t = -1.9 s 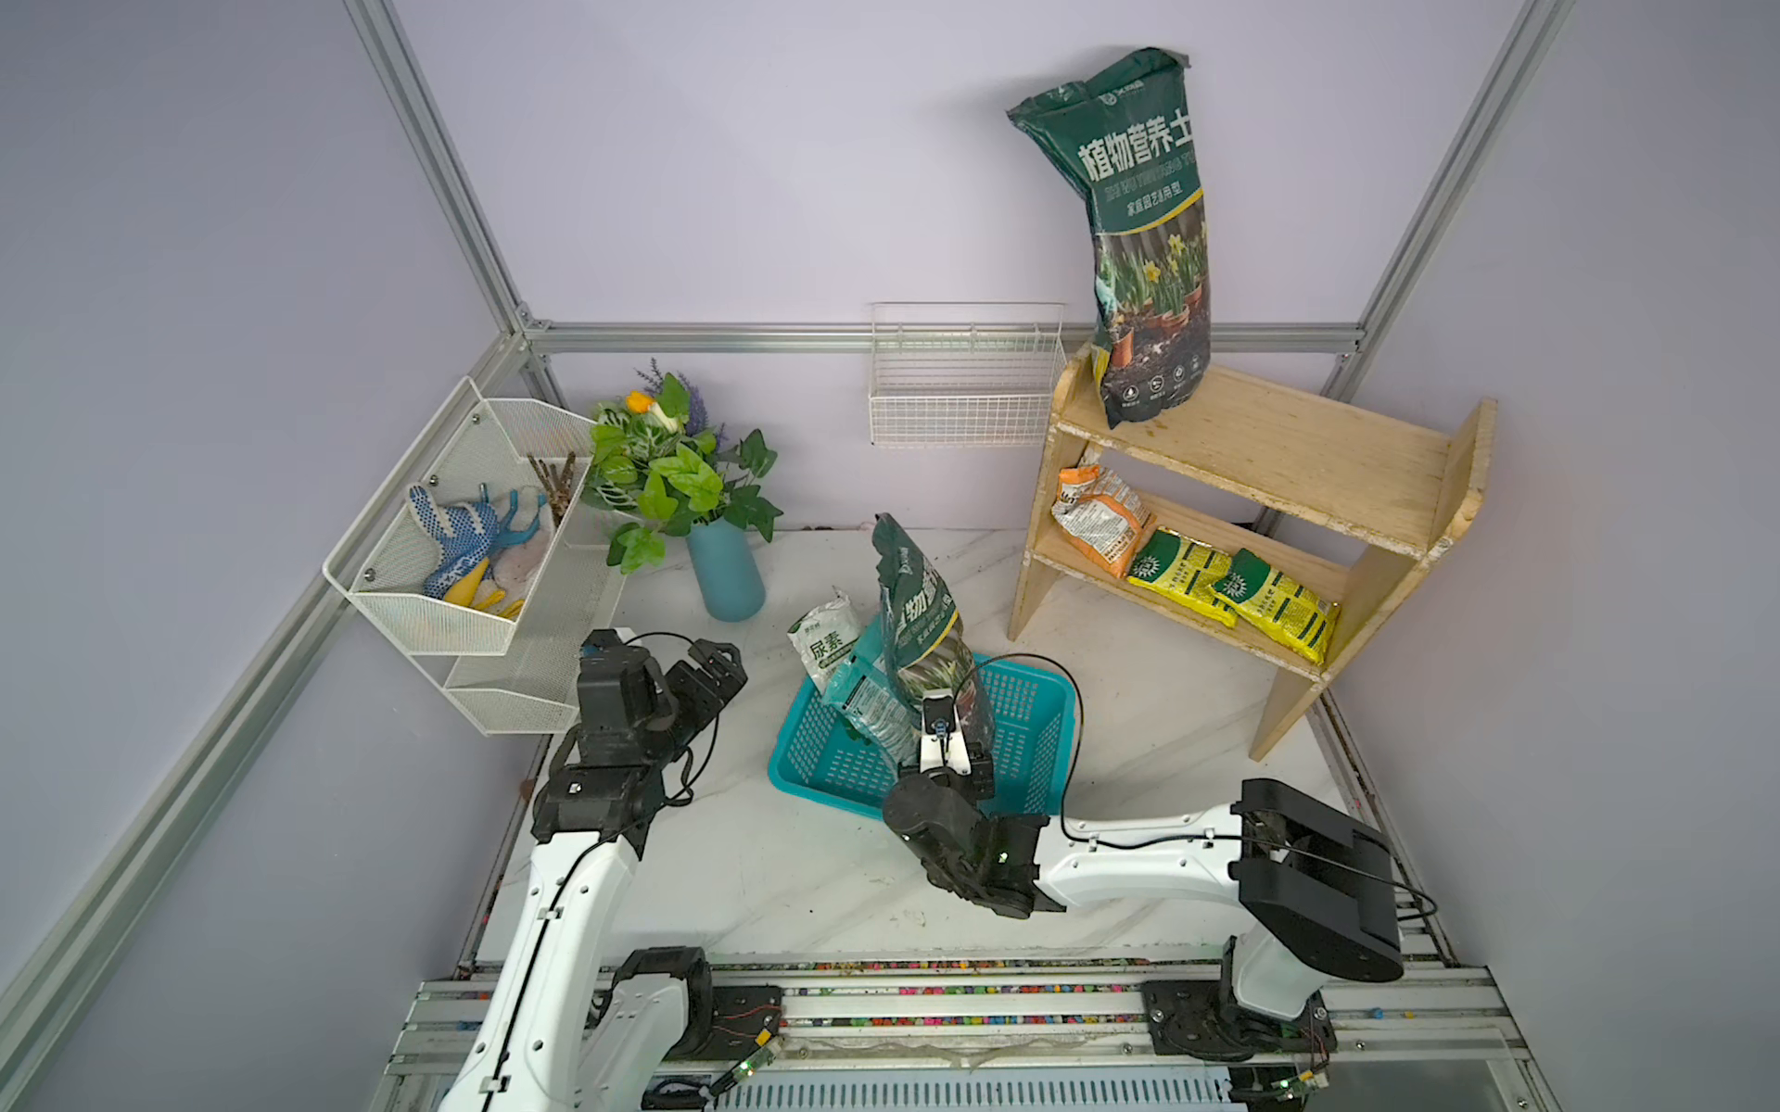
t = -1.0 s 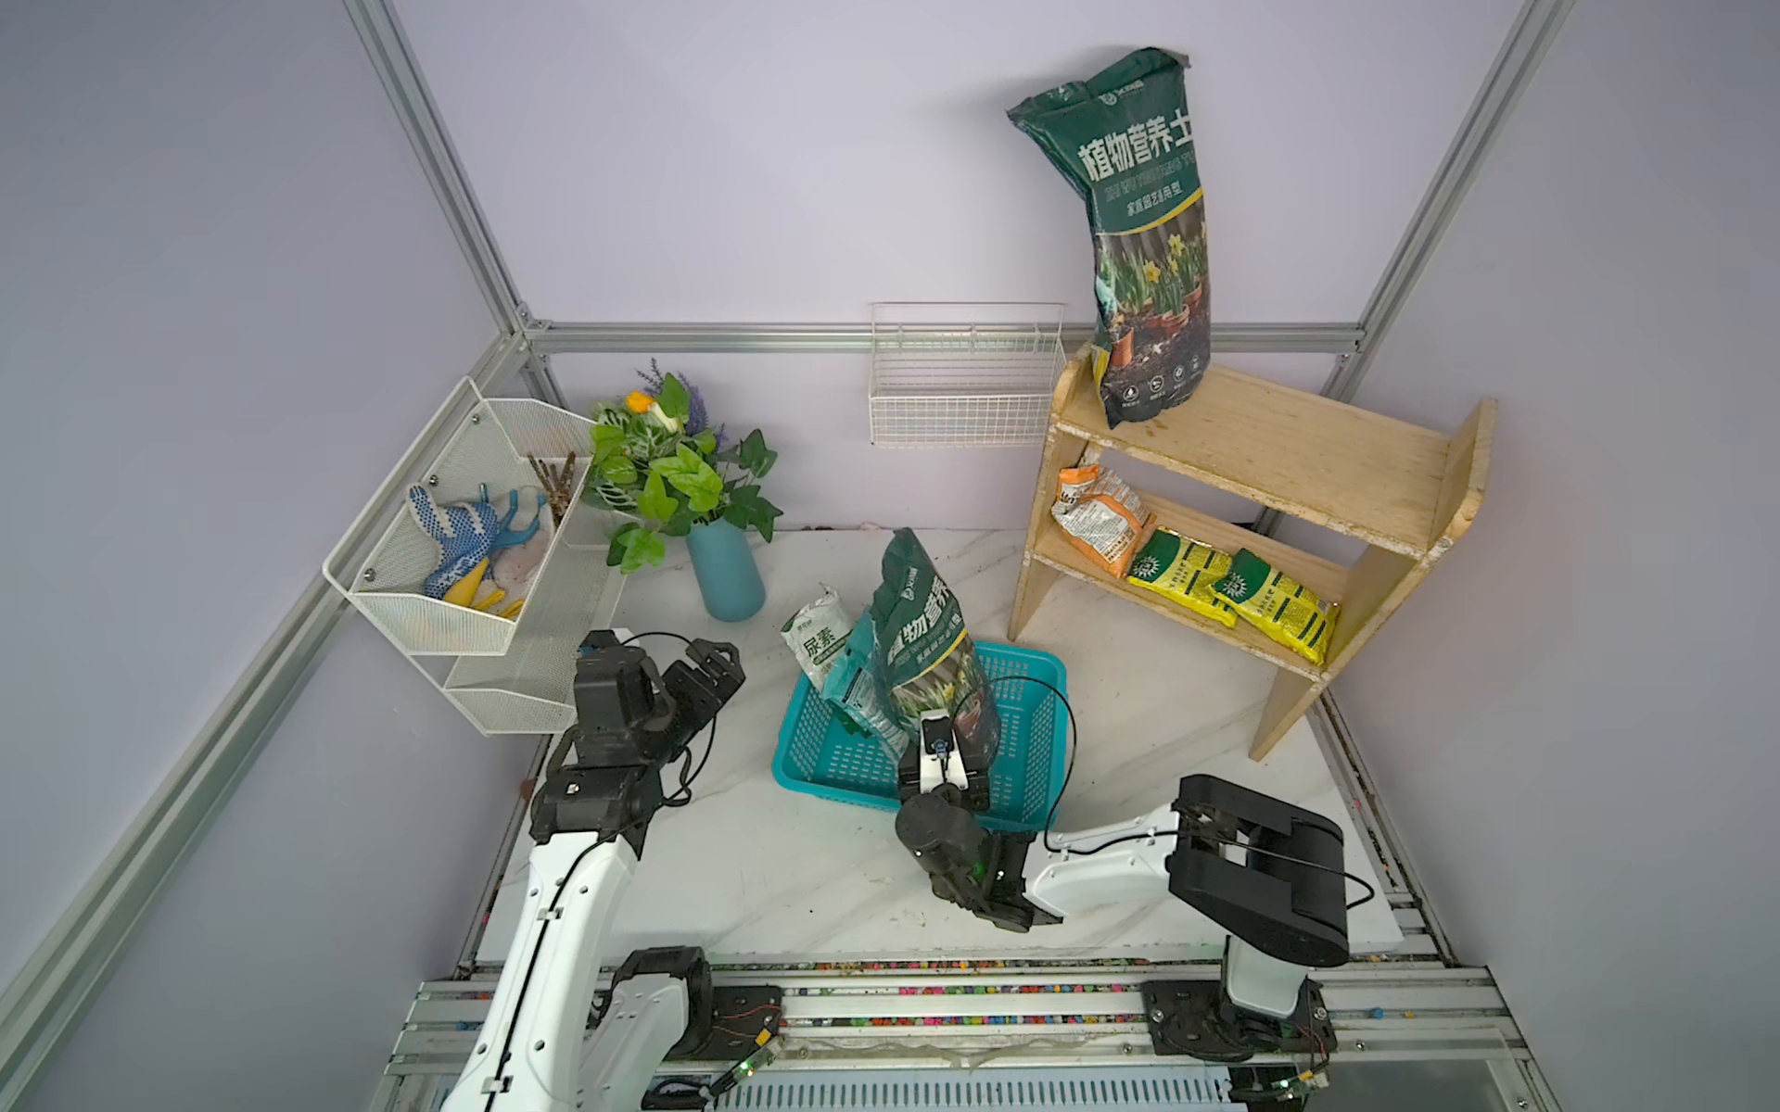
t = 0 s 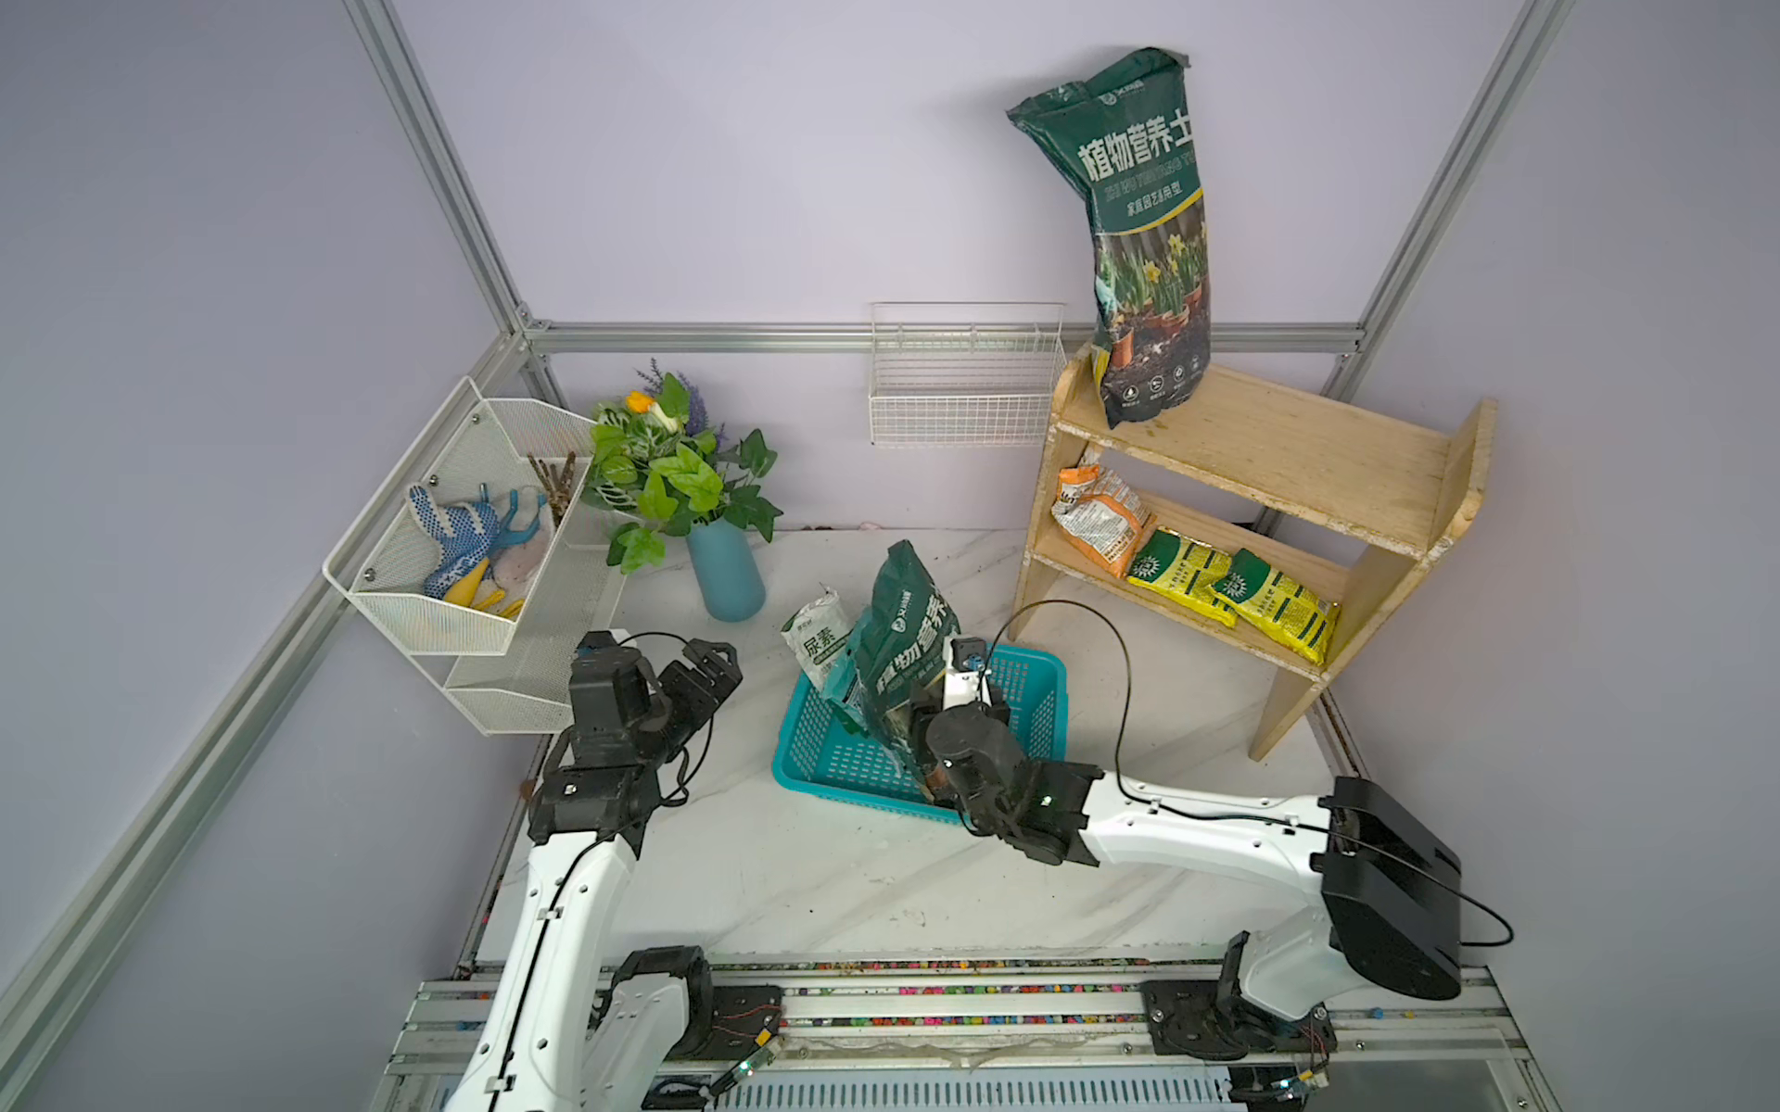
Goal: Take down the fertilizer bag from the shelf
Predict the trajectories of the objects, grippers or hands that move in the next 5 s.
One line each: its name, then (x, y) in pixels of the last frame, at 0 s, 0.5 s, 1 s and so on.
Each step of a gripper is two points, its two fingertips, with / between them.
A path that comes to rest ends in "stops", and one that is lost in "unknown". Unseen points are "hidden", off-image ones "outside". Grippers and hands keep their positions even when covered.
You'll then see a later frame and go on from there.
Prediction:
large green soil bag: (1135, 228) (1135, 228) (1135, 228) (1135, 228) (1135, 228) (1135, 228) (1135, 228) (1139, 226) (1146, 231) (1106, 278) (1060, 369)
robot's left gripper: (687, 700)/(732, 648) (688, 700)/(732, 648) (687, 700)/(730, 647) (689, 702)/(732, 649) (705, 702)/(744, 651) (711, 722)/(751, 672) (711, 738)/(754, 688) (714, 736)/(756, 686) (715, 734)/(757, 686) (707, 736)/(752, 689) (705, 724)/(748, 678)
robot's right gripper: (911, 685)/(957, 679) (922, 629)/(973, 628) (872, 637)/(920, 632) (966, 478)/(1045, 484) (1038, 388)/(1143, 396) (1053, 350)/(1155, 354) (1085, 336)/(1181, 340) (1134, 321)/(1161, 324) (1155, 326)/(1172, 328) (1139, 379)/(1160, 380) (1115, 481)/(1137, 480)

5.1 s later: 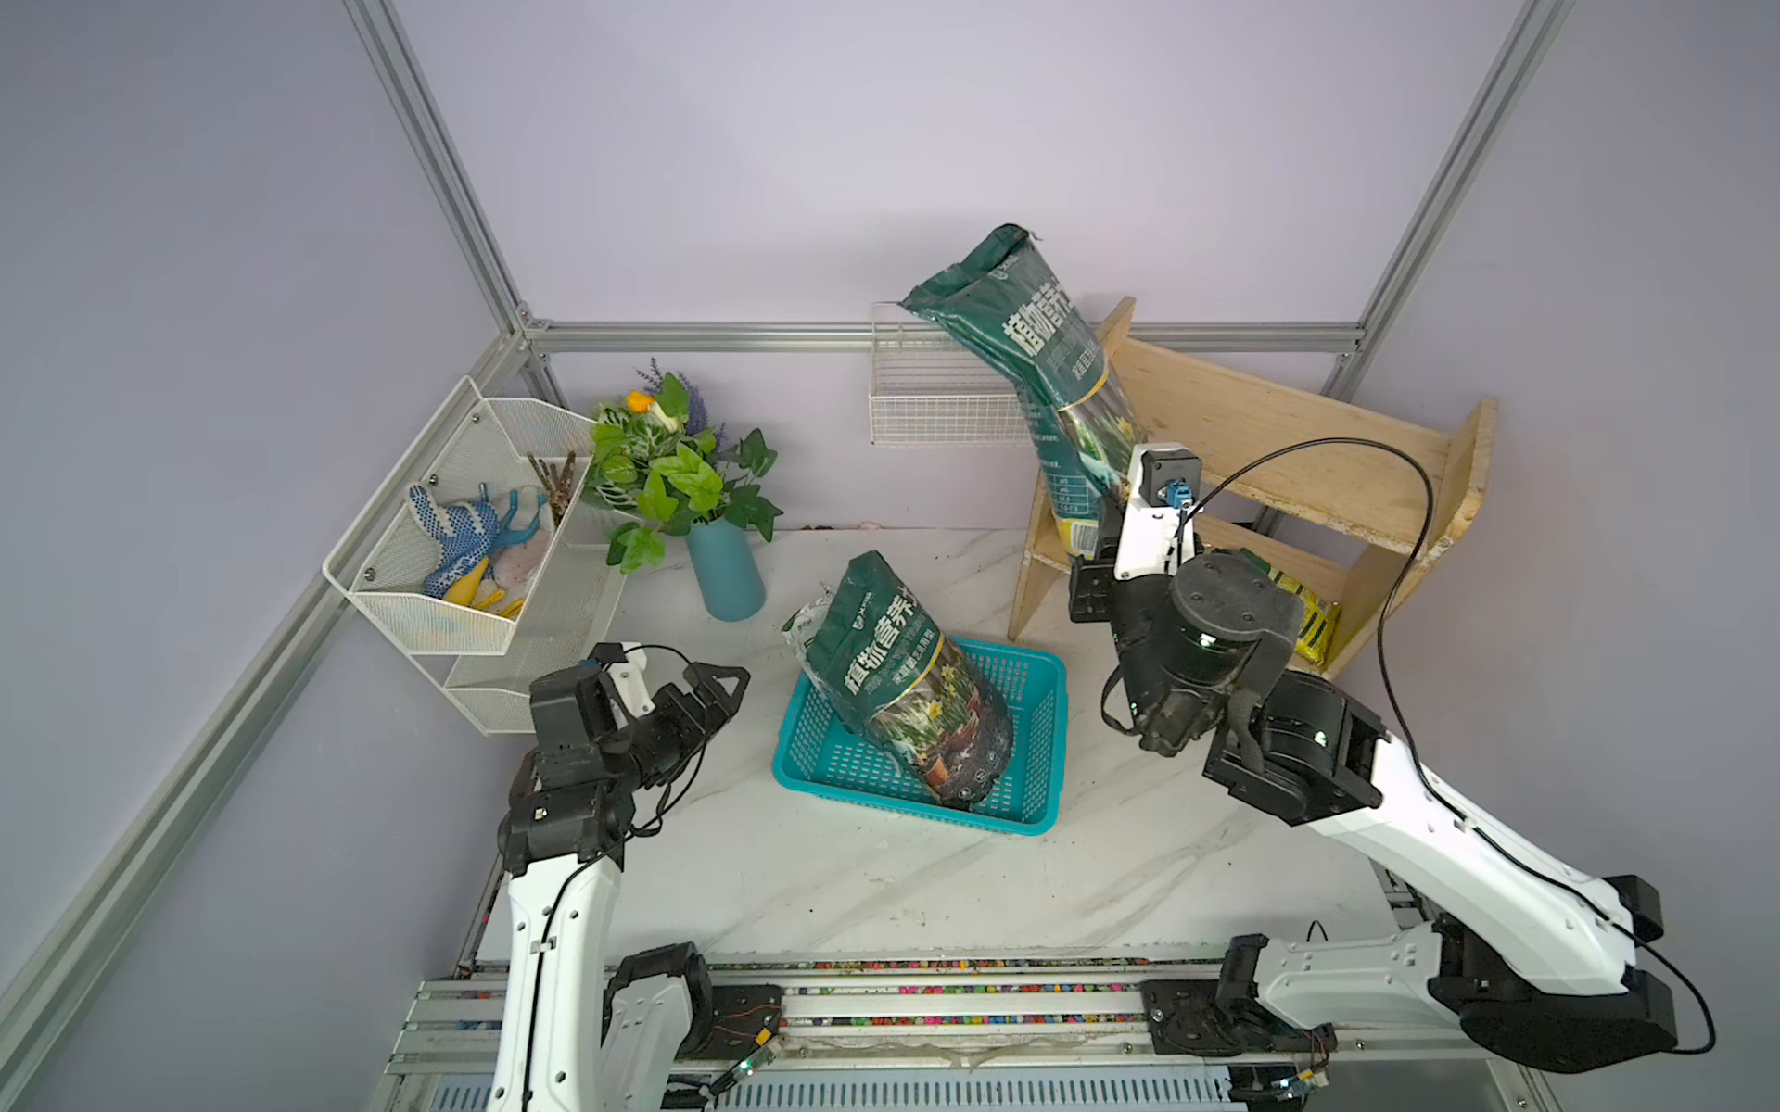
large green soil bag: (1051, 389) (976, 499) (938, 595) (950, 627) (976, 637) (972, 637) (964, 642) (955, 642) (954, 642) (949, 644) (940, 648)
robot's right gripper: (1104, 501)/(1126, 499) (1025, 580)/(1044, 576) (982, 661)/(999, 656) (1001, 697)/(1016, 695) (1011, 714)/(1024, 713) (996, 718)/(1009, 718) (981, 738)/(1010, 737) (956, 756)/(1014, 744) (991, 671)/(1045, 664) (913, 652)/(959, 647) (915, 662)/(961, 655)

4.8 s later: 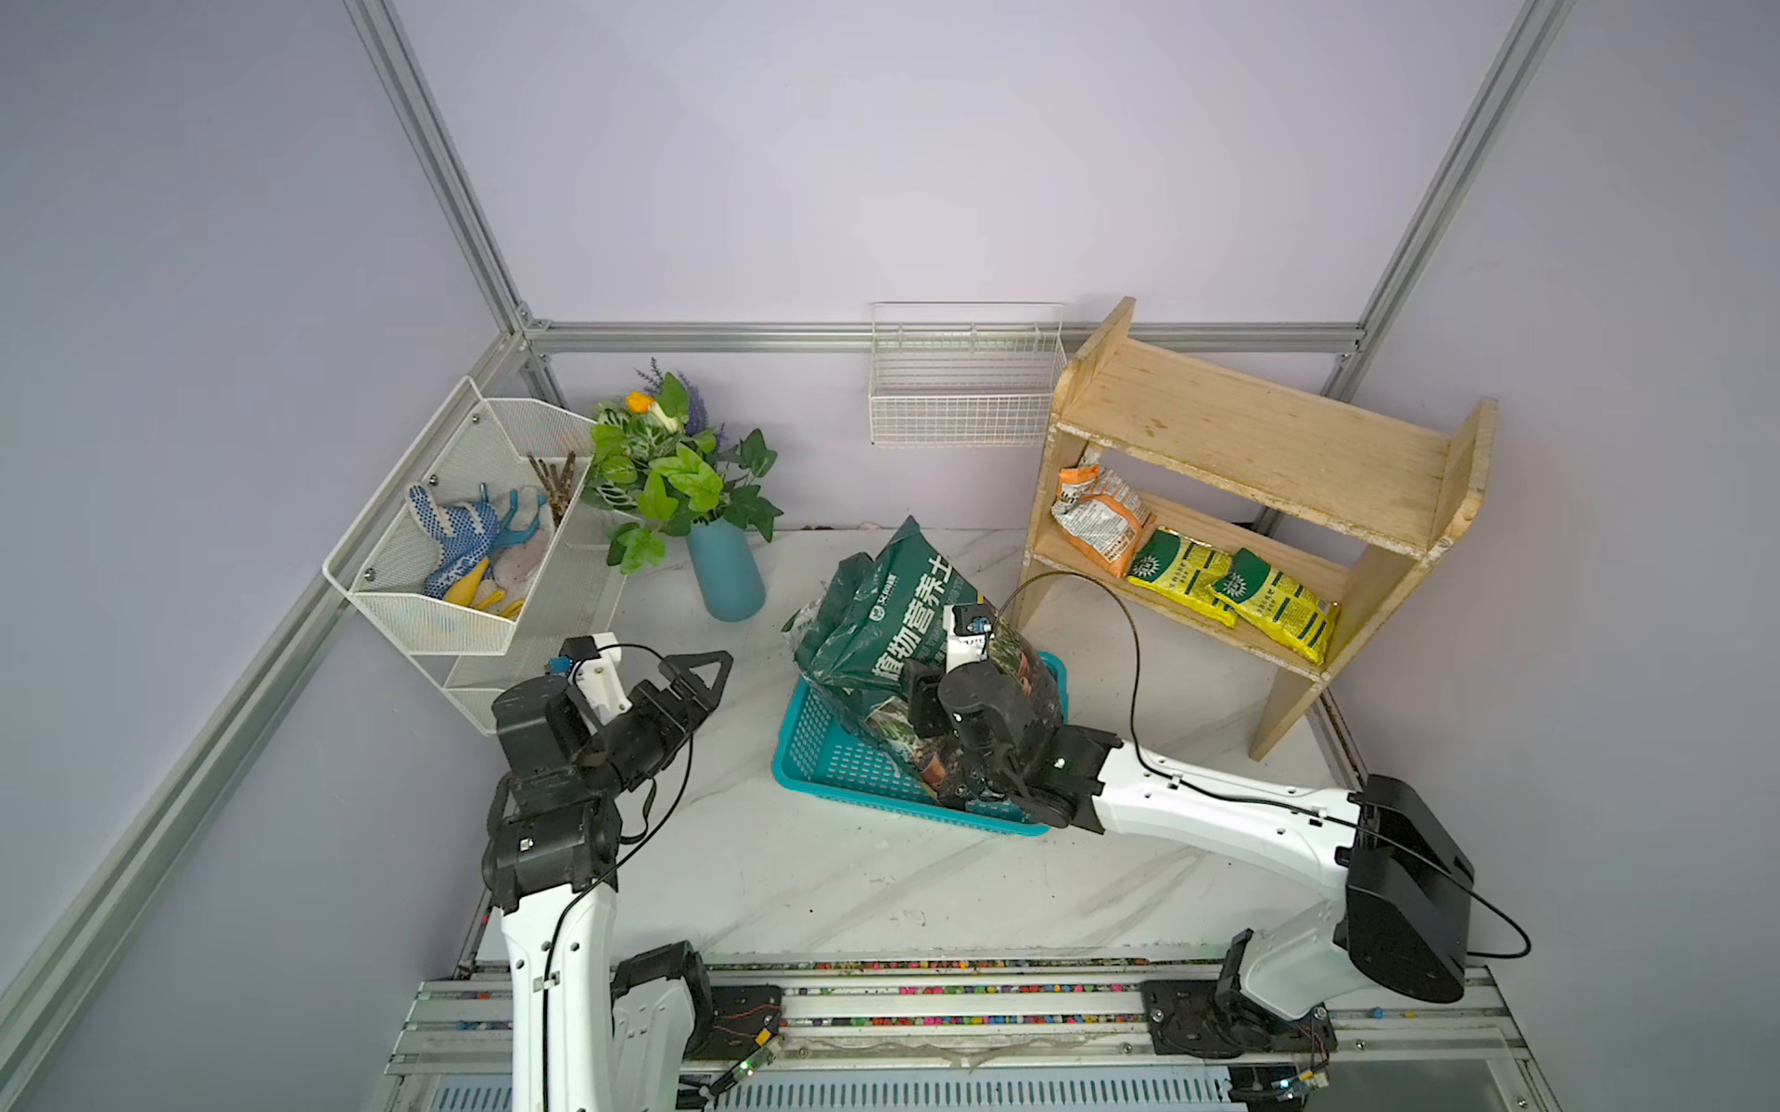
robot's right gripper: (904, 667)/(945, 661) (993, 585)/(1061, 585) (1078, 546)/(1149, 542) (1059, 558)/(1108, 538) (1064, 546)/(1109, 525) (1068, 542)/(1115, 521) (1060, 541)/(1095, 524) (1097, 548)/(1148, 525) (1084, 546)/(1129, 525) (1105, 535)/(1109, 533) (1107, 548)/(1112, 546)

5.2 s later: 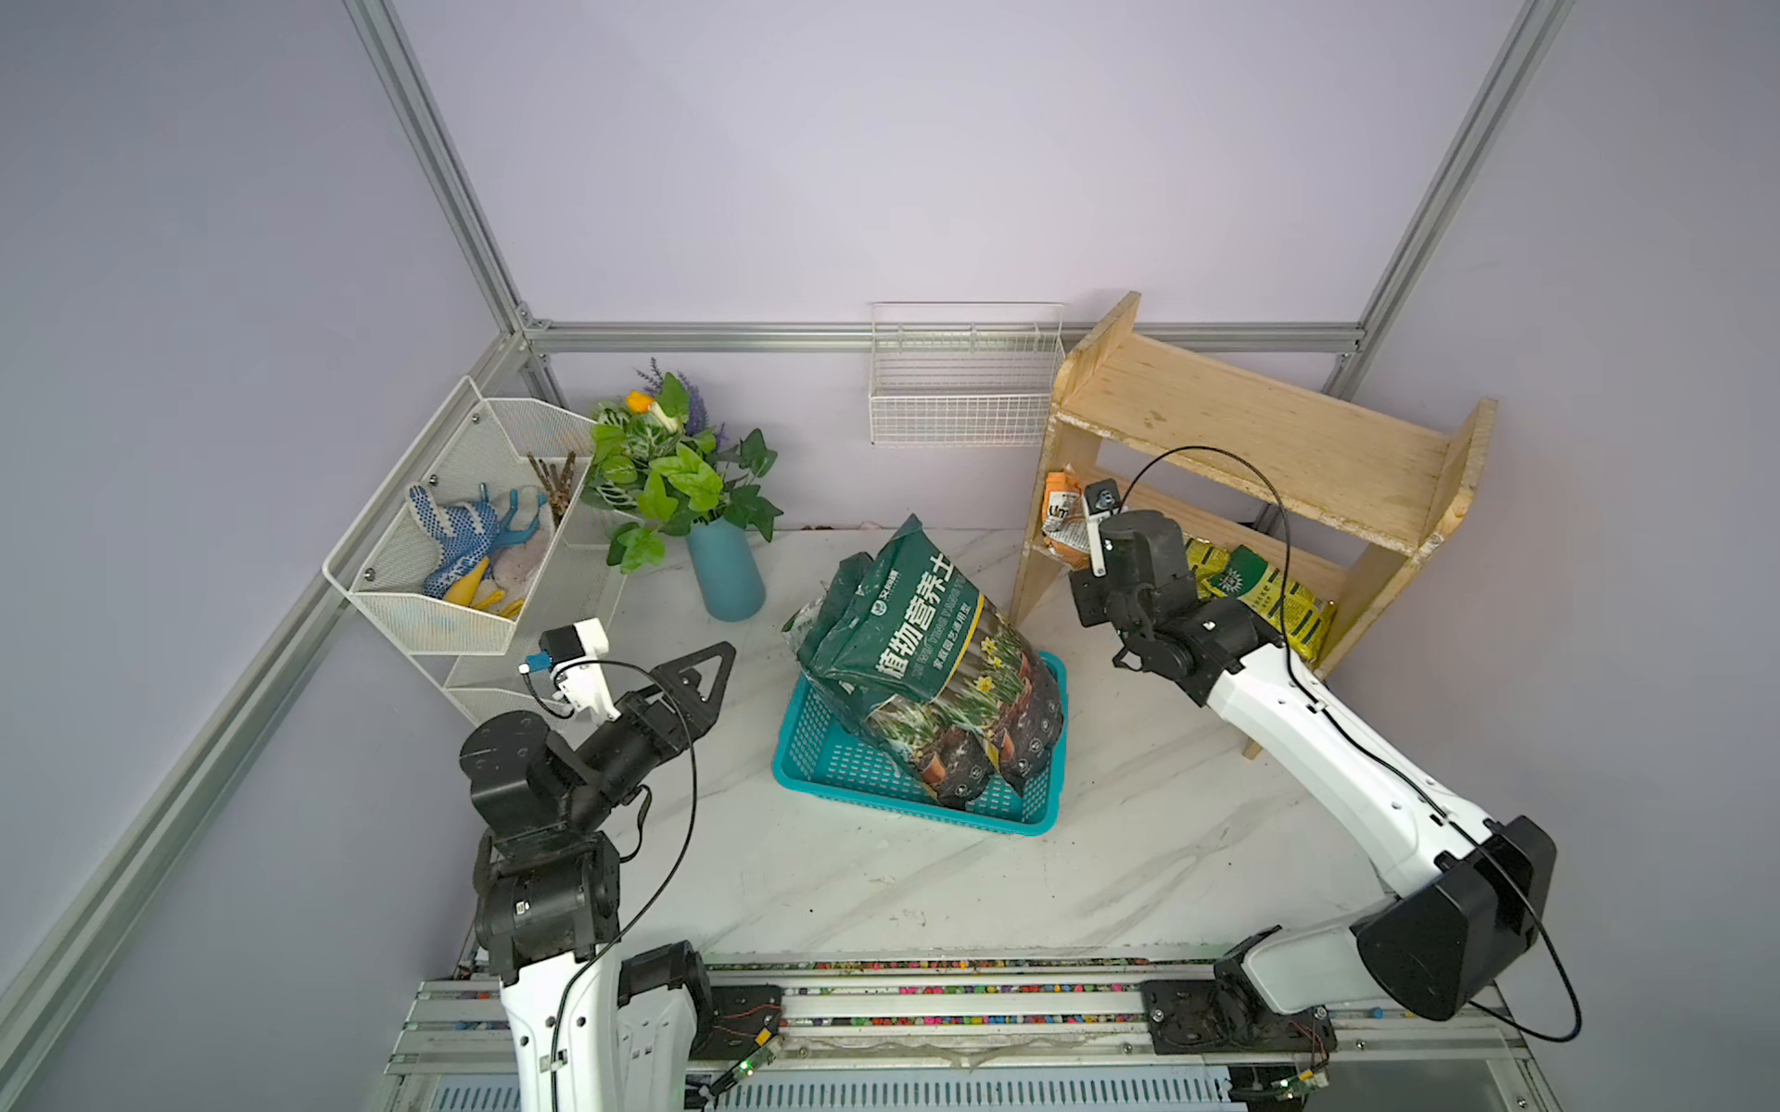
orange and white packet: (1079, 523) (998, 560) (906, 641) (864, 694) (831, 729) (827, 717) (812, 706) (800, 715) (770, 745) (740, 764) (801, 751)
robot's left gripper: (698, 674)/(731, 648) (716, 657)/(739, 650) (736, 662)/(742, 644) (746, 674)/(740, 629) (773, 721)/(761, 654) (775, 731)/(770, 658) (771, 689)/(771, 681) (755, 691)/(755, 688) (741, 709)/(742, 706) (734, 717)/(734, 714) (788, 700)/(789, 698)
robot's right gripper: (1100, 559)/(1105, 558) (1042, 582)/(1047, 580) (961, 676)/(964, 672) (930, 728)/(932, 723) (886, 736)/(889, 731) (888, 711)/(891, 706) (876, 718)/(879, 713) (870, 726)/(888, 700) (961, 703)/(1009, 656) (1006, 698)/(1069, 661) (1010, 693)/(1076, 663)

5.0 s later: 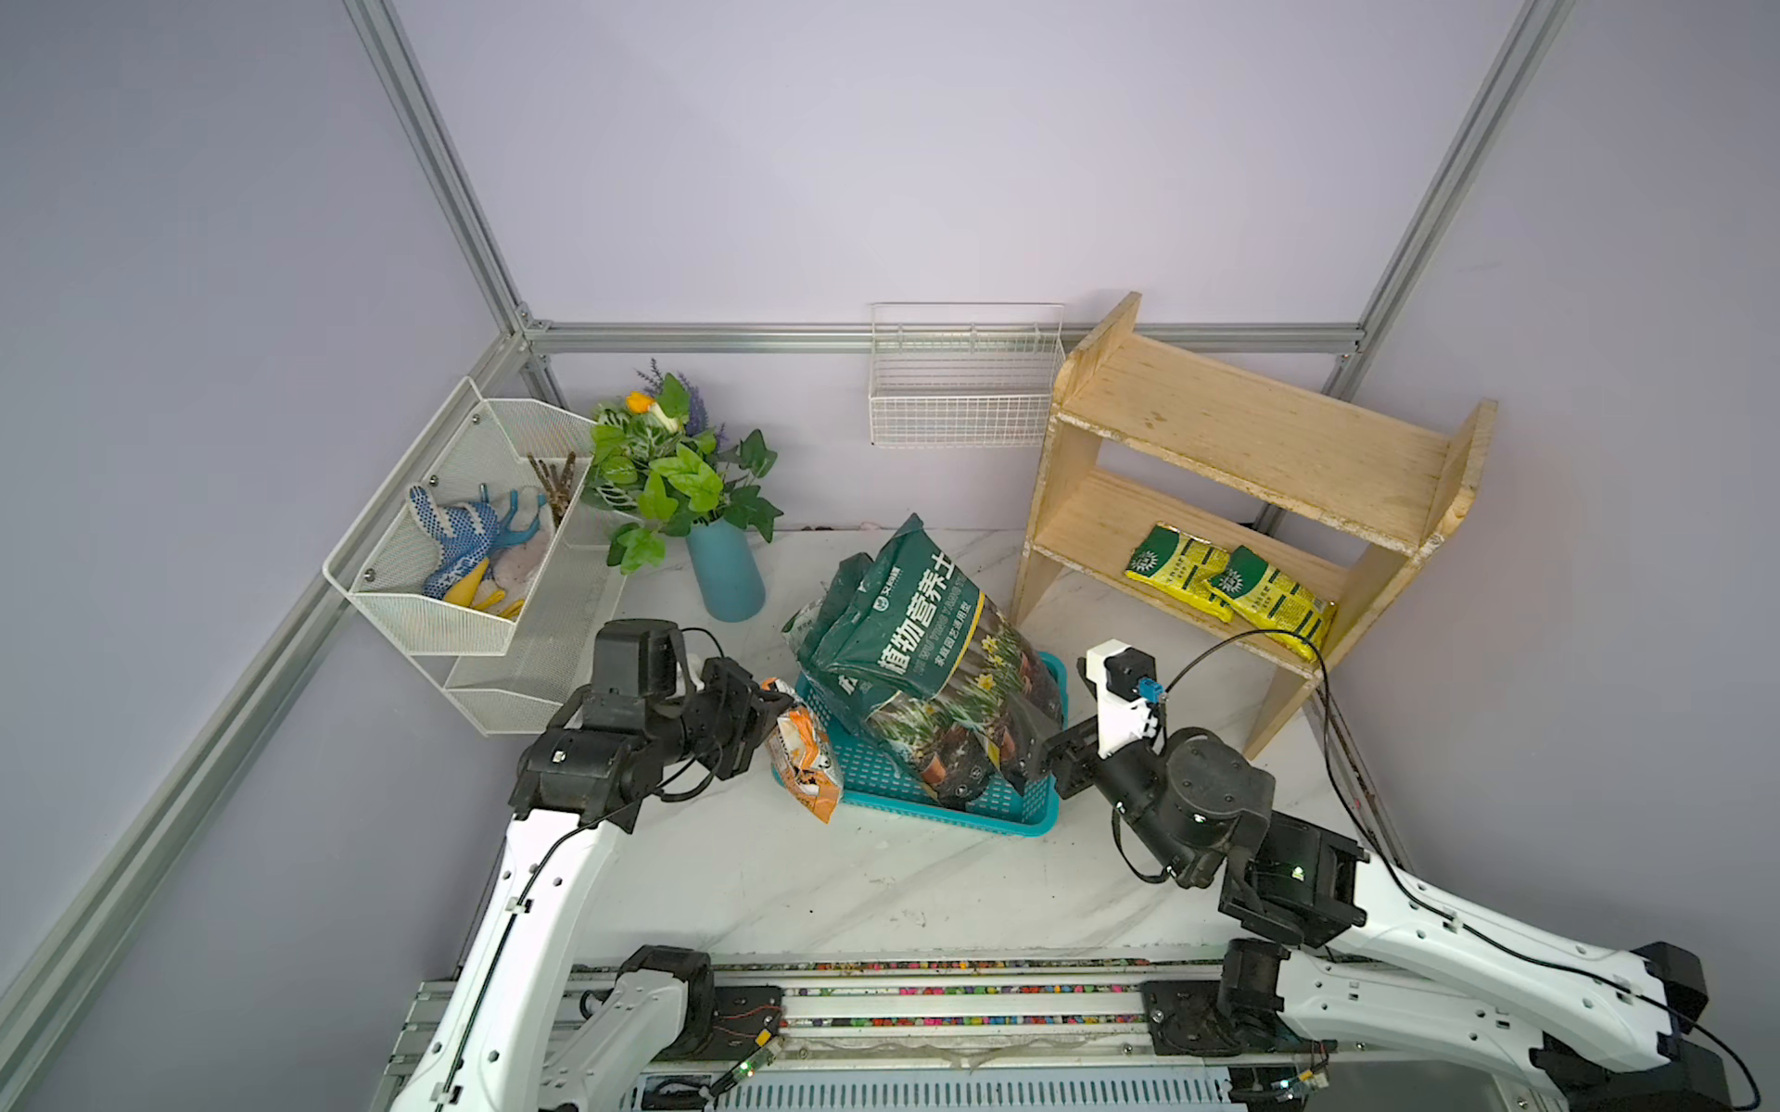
orange and white packet: (801, 751) (807, 738) (812, 726) (820, 726) (820, 728) (826, 728) (845, 726) (848, 745) (839, 753) stops
robot's left gripper: (788, 700)/(789, 697) (794, 667)/(795, 665) (805, 661)/(806, 658) (813, 660)/(813, 657) (815, 665)/(815, 662) (820, 672)/(820, 670) (824, 685)/(825, 682) (829, 726)/(829, 724) (823, 738)/(824, 735) (775, 755)/(783, 729) (715, 738)/(750, 671)
robot's right gripper: (1010, 693)/(1076, 663) (999, 700)/(1062, 668) (942, 747)/(952, 733) (845, 854)/(846, 852) (798, 831)/(800, 829) (818, 766)/(819, 765) (878, 739)/(879, 738) (878, 758)/(879, 757) (898, 737)/(900, 736) (948, 706)/(971, 695) (1120, 613)/(1169, 616)

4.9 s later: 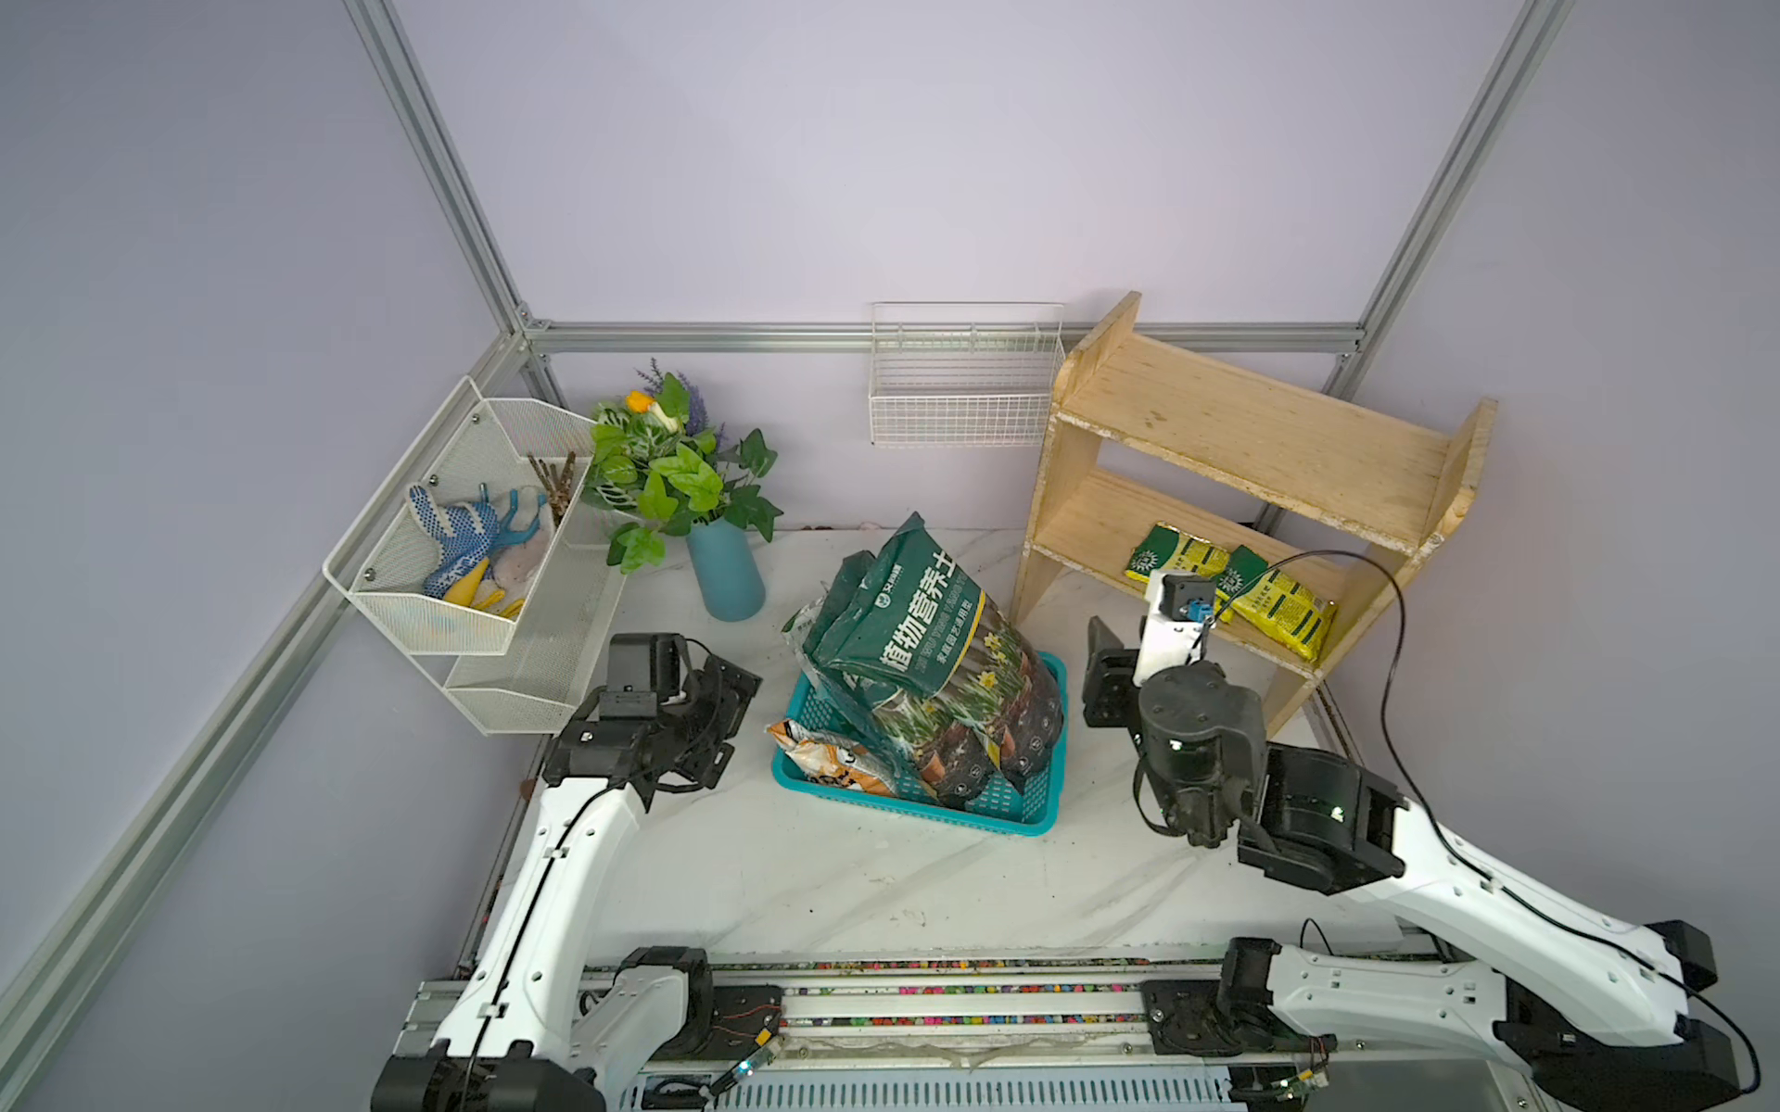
yellow and green packet: (1274, 600) (1274, 600) (1274, 600) (1277, 598) (1279, 598) hidden hidden hidden (1038, 662) (984, 689) (931, 717)
robot's left gripper: (732, 745)/(759, 679) (720, 709)/(764, 657) (715, 701)/(760, 653) (714, 698)/(756, 650) stops
robot's right gripper: (1090, 623)/(1138, 623) (1153, 613)/(1192, 616) (1195, 602)/(1235, 604) (1207, 596)/(1244, 597) (1214, 589)/(1244, 589) (1232, 586)/(1233, 586) (1268, 582)/(1270, 582) (1141, 607)/(1143, 607) (1043, 673)/(1044, 672) (948, 739)/(949, 737) (918, 715)/(920, 714)

